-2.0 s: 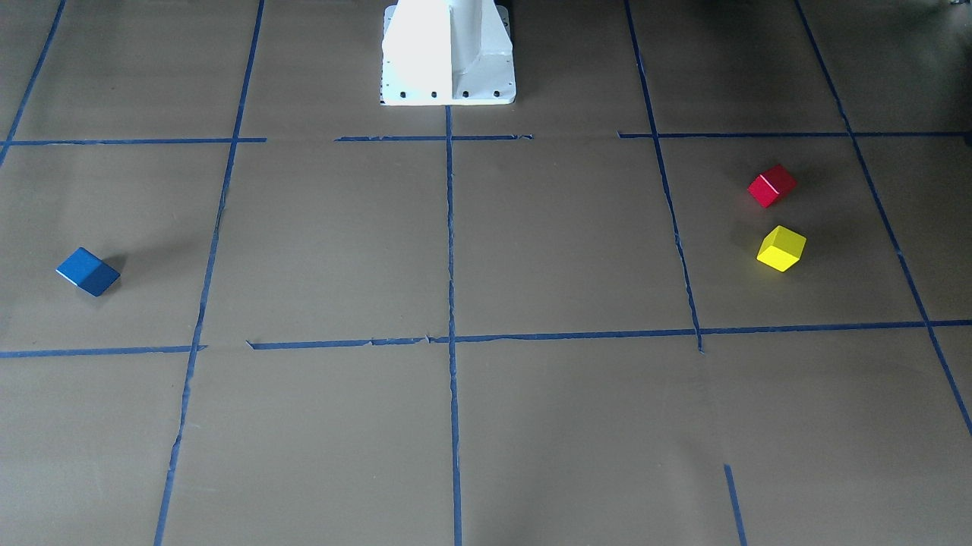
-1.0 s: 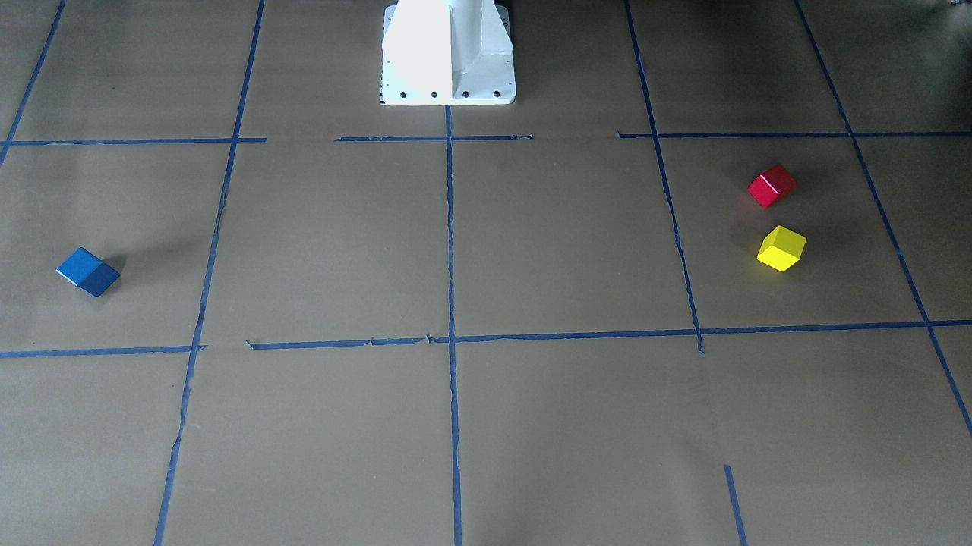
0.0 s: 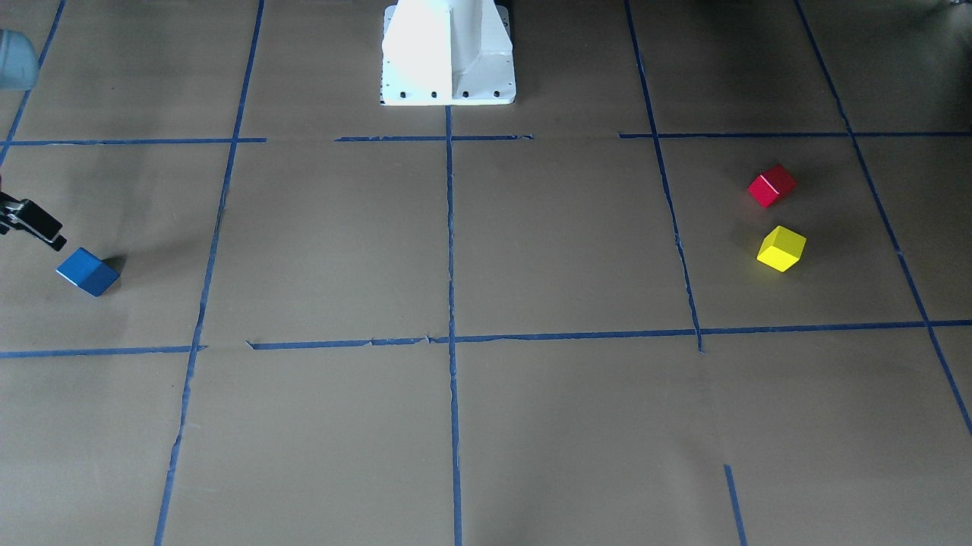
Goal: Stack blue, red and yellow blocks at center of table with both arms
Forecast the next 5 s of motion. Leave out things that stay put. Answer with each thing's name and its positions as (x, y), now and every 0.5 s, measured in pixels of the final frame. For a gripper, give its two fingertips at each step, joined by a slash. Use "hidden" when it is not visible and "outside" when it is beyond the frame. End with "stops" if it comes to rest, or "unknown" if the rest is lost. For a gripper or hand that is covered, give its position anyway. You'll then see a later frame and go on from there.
blue block: (88, 271) (88, 271) (88, 271) (88, 271) (88, 271) (147, 268) (252, 261) (356, 254) (419, 251) (437, 253) (453, 255)
robot's right gripper: (59, 245)/(10, 230) (87, 268)/(42, 249) (106, 274)/(62, 255) (107, 273)/(62, 253) (103, 275)/(60, 256) (106, 277)/(79, 265) (218, 265)/(188, 257) (369, 240)/(337, 238) (452, 261)/(421, 257) (469, 263)/(438, 260) (466, 261)/(436, 260)

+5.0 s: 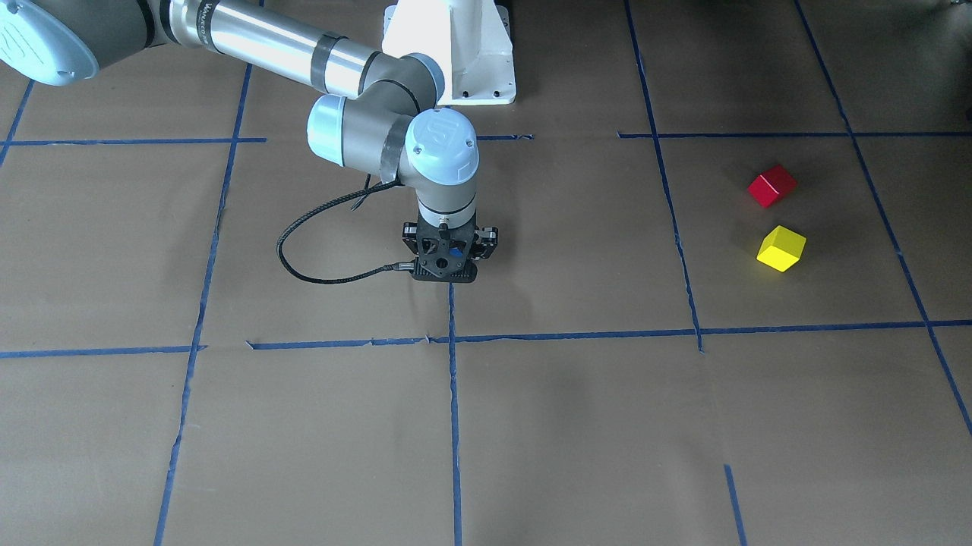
red block: (771, 185) (771, 185) (771, 185) (771, 185) (771, 185) (771, 185) (771, 185) (768, 185) (718, 186) (631, 195) (554, 211)
robot's left gripper: outside/(970, 117) outside/(970, 117) outside/(927, 132) (863, 163)/(815, 165) (812, 174)/(772, 190) (801, 181)/(765, 200) (798, 178)/(763, 197) (785, 183)/(759, 196) (734, 190)/(712, 197) (615, 194)/(587, 196) (514, 223)/(482, 222)
robot's right gripper: (466, 262)/(436, 260) (473, 257)/(433, 256) (441, 239)/(385, 240) (339, 226)/(282, 229) (282, 221)/(225, 225) (269, 215)/(212, 219) (270, 212)/(213, 218) (270, 209)/(213, 215) (258, 205)/(200, 211) (184, 208)/(122, 213) (145, 208)/(83, 213)

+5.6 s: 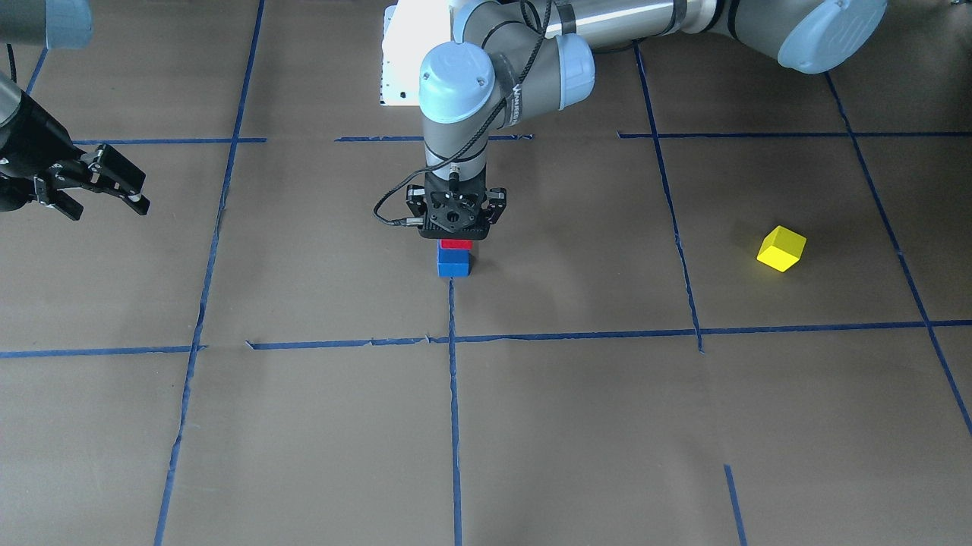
robot's left gripper: (473, 234)/(441, 233) (470, 242)/(438, 241) (470, 247)/(438, 246) (473, 246)/(433, 245) (474, 240)/(415, 236) (565, 231)/(503, 224) (709, 225)/(649, 209) (803, 222)/(743, 205) (814, 240)/(760, 222) (818, 248)/(765, 229) (815, 255)/(764, 235)

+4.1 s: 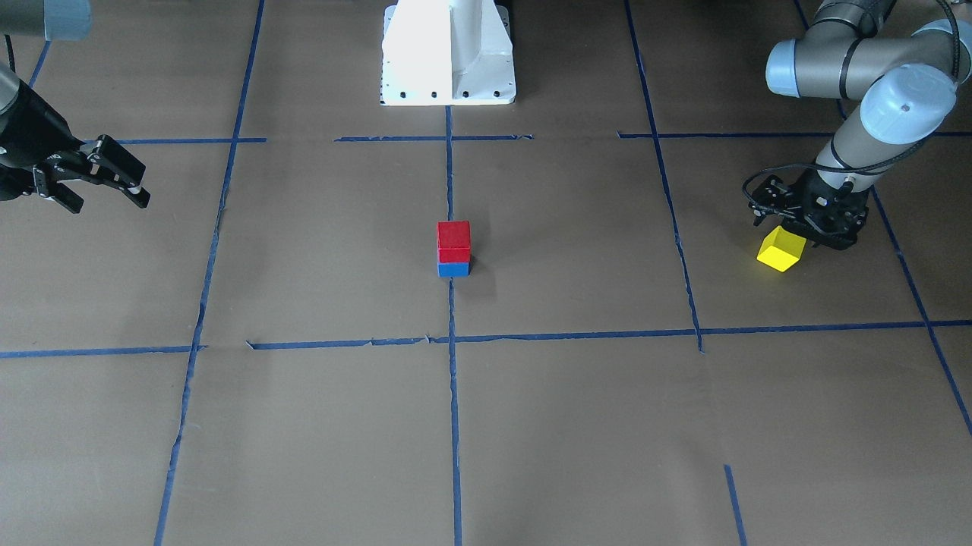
yellow block: (781, 249) (781, 249) (781, 249) (781, 249) (731, 246) (678, 242) (624, 239) (550, 223) (471, 205) (454, 208) (453, 216)
robot's left gripper: (814, 243)/(760, 224) (819, 250)/(766, 231) (815, 256)/(764, 236) (814, 260)/(764, 240) (810, 263)/(762, 245) (784, 258)/(755, 247) (663, 253)/(633, 244) (529, 222)/(494, 220) (475, 208)/(441, 208) (472, 221)/(438, 221) (471, 226)/(437, 226)
robot's right gripper: (145, 202)/(82, 207) (146, 202)/(83, 207) (147, 202)/(84, 207) (147, 202)/(85, 207) (147, 201)/(85, 207) (147, 201)/(85, 207) (140, 201)/(78, 206) (123, 204)/(61, 207) stops

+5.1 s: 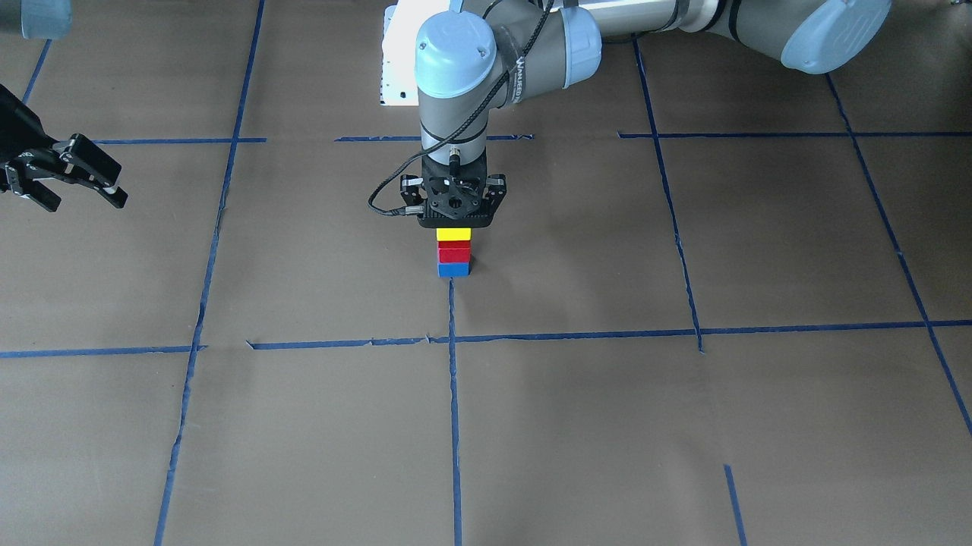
robot's left gripper: (471, 226)/(436, 226) (469, 227)/(435, 228) (473, 230)/(430, 230) (479, 229)/(420, 229) (561, 213)/(497, 206) (769, 185)/(707, 168) outside/(910, 140) outside/(963, 131) outside/(970, 131) stops
robot's right gripper: (121, 202)/(59, 205) (122, 203)/(60, 206) (122, 203)/(60, 207) (122, 204)/(60, 207) (95, 216)/(31, 218) outside outside outside outside outside outside

